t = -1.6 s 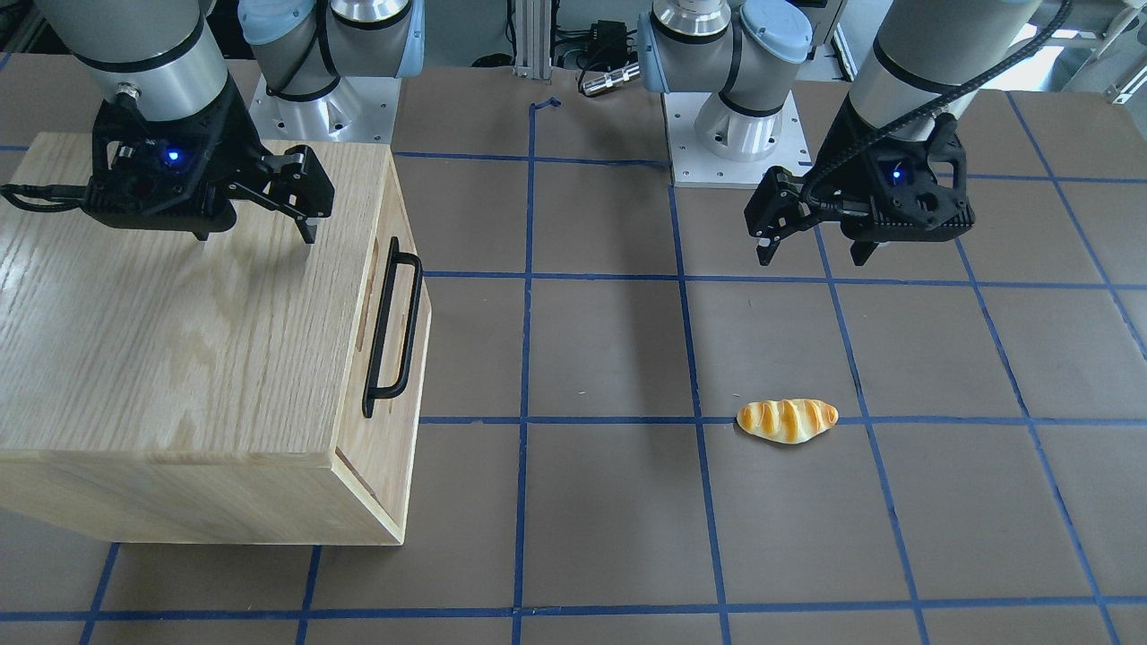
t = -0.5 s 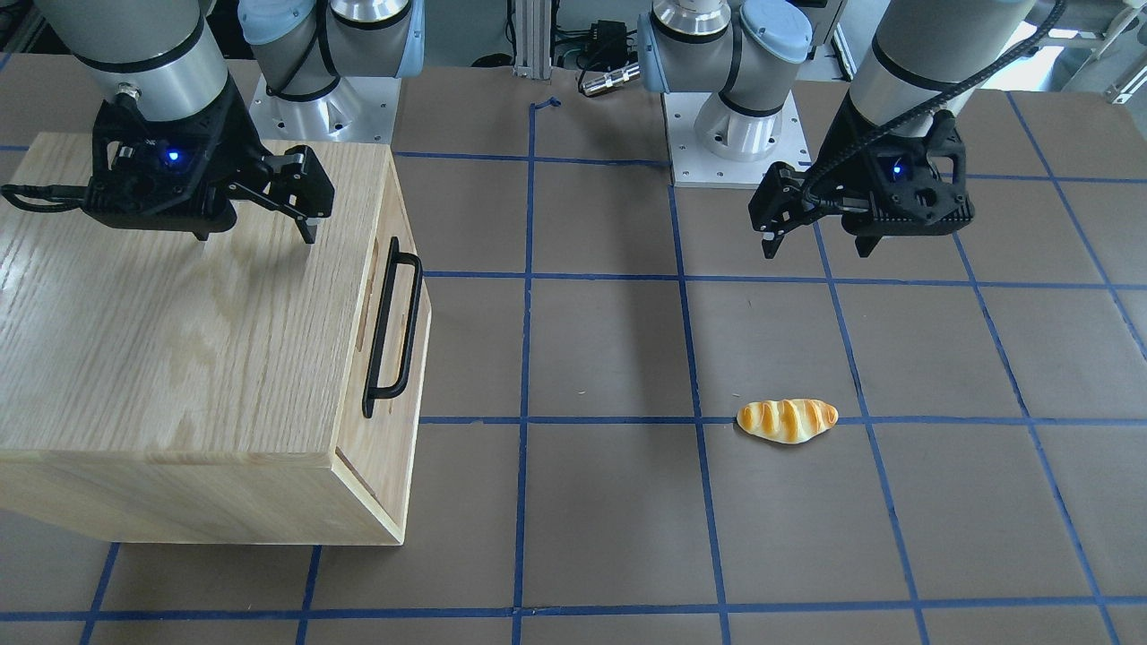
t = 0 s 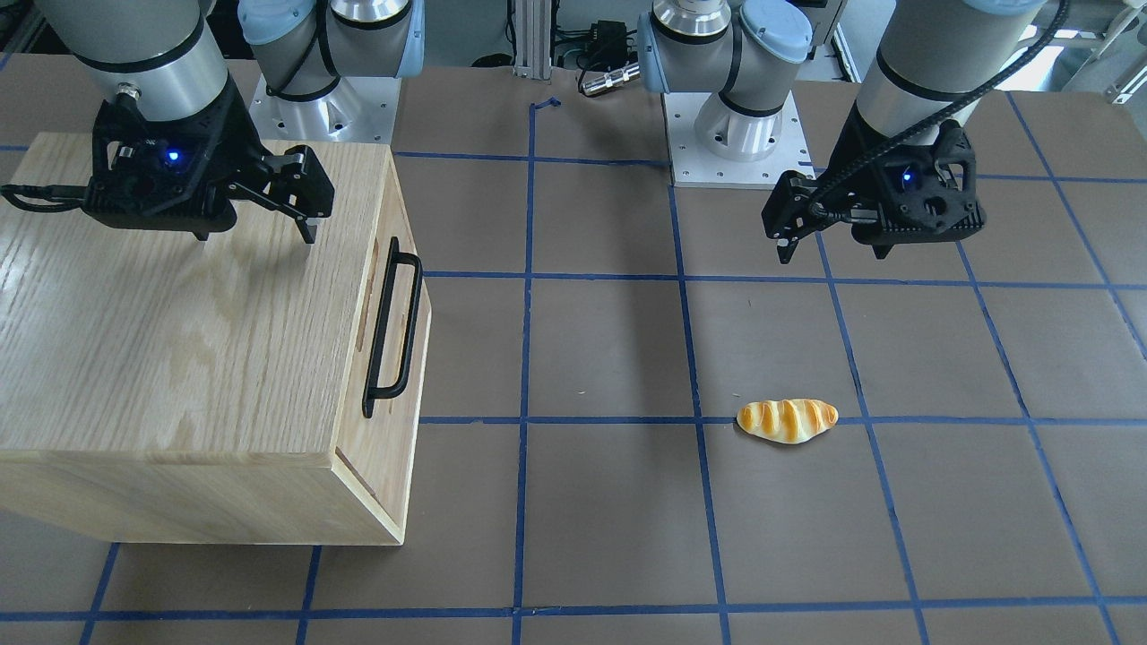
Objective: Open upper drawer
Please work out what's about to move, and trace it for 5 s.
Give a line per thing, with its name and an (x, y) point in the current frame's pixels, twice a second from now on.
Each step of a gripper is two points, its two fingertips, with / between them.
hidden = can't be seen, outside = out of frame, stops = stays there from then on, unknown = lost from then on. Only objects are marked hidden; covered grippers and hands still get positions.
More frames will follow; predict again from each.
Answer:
robot's left gripper: (872, 251)/(785, 256) (835, 286)/(749, 283) (726, 325)/(639, 312) (585, 349)/(501, 336) (511, 364)/(427, 348) (488, 363)/(404, 346) (483, 366)/(401, 350) (485, 369)/(402, 352) (501, 378)/(418, 360) (510, 383)/(427, 365) (523, 389)/(439, 373)

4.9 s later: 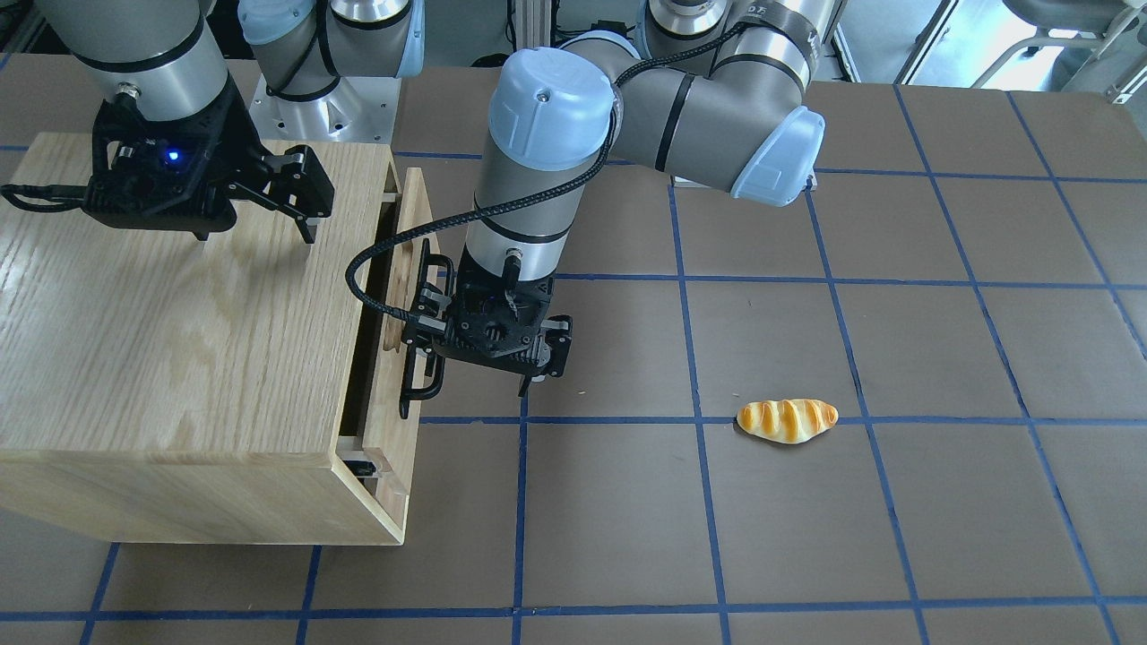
wooden upper drawer with black handle: (393, 330) (399, 331) (406, 331) (413, 331) (421, 332) (431, 332) (440, 333) (446, 333) stops
robot's left gripper: (520, 388)/(436, 371) (540, 392)/(455, 377) (556, 390)/(472, 377) (571, 382)/(488, 370) (591, 380)/(508, 367) (607, 383)/(524, 370) (635, 389)/(552, 375) (655, 384)/(571, 371) (664, 365)/(578, 352) (734, 333)/(644, 326) (850, 301)/(759, 305)

